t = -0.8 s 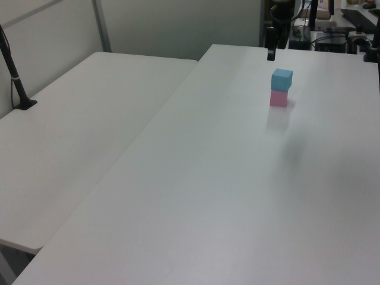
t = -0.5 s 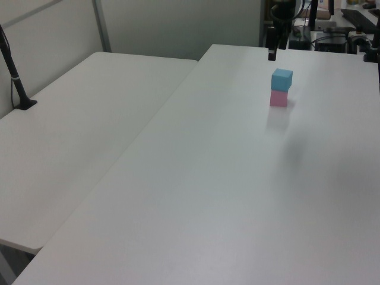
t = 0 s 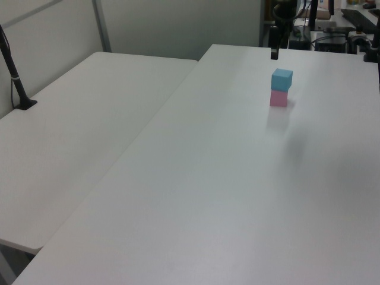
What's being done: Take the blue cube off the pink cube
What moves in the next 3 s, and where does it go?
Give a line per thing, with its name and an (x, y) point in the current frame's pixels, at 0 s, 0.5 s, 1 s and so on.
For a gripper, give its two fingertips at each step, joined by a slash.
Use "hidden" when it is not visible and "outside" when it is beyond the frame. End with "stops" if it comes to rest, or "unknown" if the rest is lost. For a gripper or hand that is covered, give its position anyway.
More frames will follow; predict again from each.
blue cube: (281, 80) (281, 80) (281, 80) (281, 80) (270, 83) (249, 110) (243, 147)
gripper: (284, 49)/(275, 59) (289, 53)/(282, 63) (288, 68)/(281, 80) (288, 72)/(281, 83) (276, 77)/(273, 84) (252, 106)/(249, 115) (248, 140)/(244, 152)

